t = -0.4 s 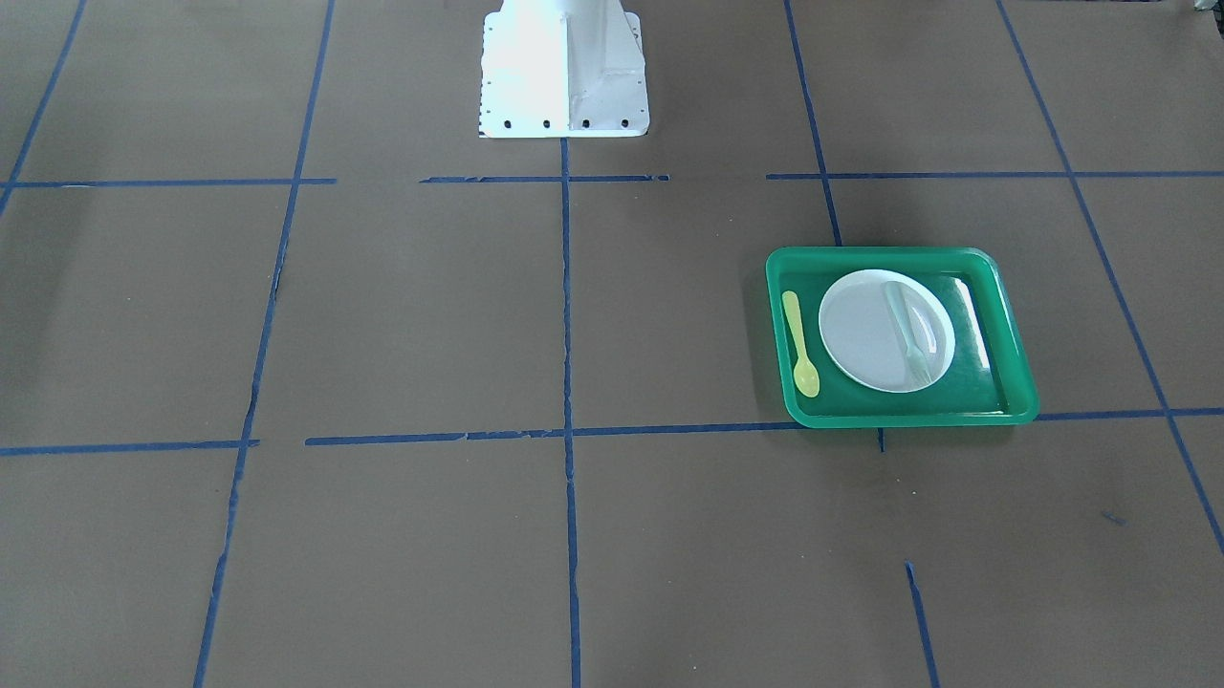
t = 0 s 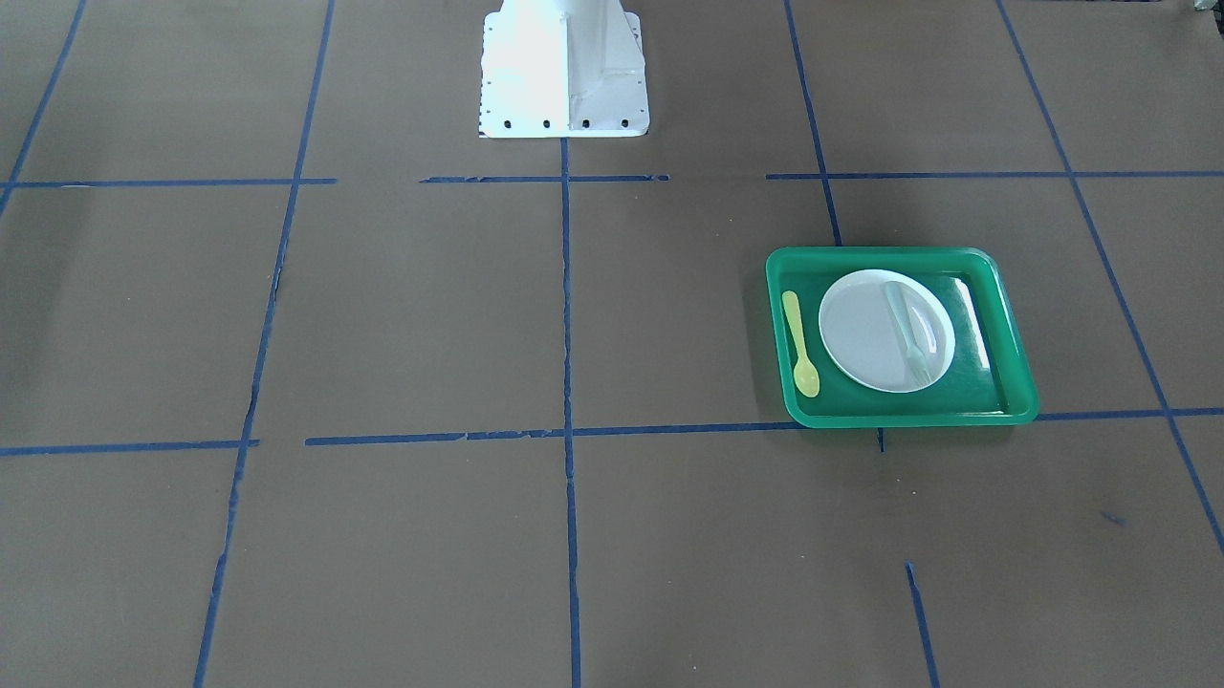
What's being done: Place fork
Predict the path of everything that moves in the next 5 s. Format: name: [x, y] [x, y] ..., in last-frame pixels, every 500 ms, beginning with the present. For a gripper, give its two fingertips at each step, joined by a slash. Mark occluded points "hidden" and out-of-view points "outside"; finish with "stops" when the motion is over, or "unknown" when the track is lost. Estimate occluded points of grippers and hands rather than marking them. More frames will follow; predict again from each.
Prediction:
pale translucent plastic fork: [908, 333] [908, 333] [908, 333] [908, 333] [908, 333] [908, 333] [908, 333] [908, 333] [922, 336] [950, 342] [978, 349]
robot's left gripper: outside outside outside [1127, 315]/[1057, 311] [990, 317]/[926, 319] [947, 324]/[887, 326] [934, 331]/[888, 333] [926, 332]/[892, 333] [919, 332]/[894, 333] [908, 333]/[898, 333] [969, 343]/[958, 342]

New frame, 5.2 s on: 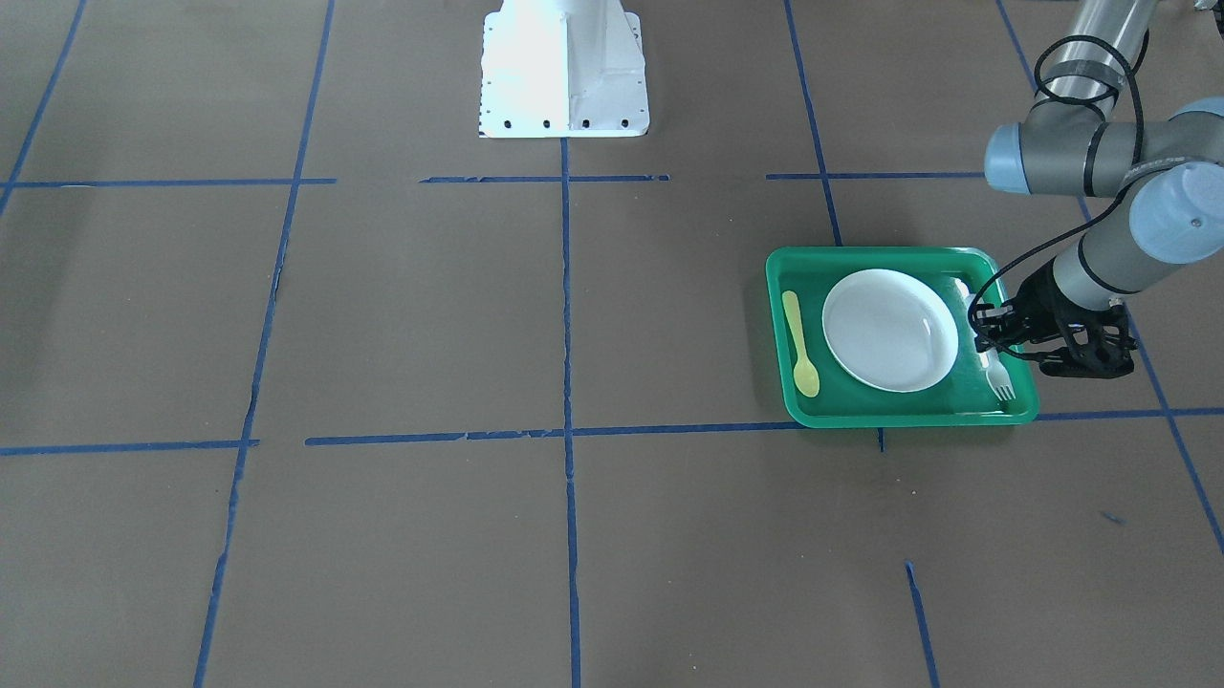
robot's left gripper: [989, 347]/[978, 346] [996, 351]/[986, 351] [1007, 351]/[979, 350] [1133, 362]/[1068, 356] outside outside outside outside outside stops

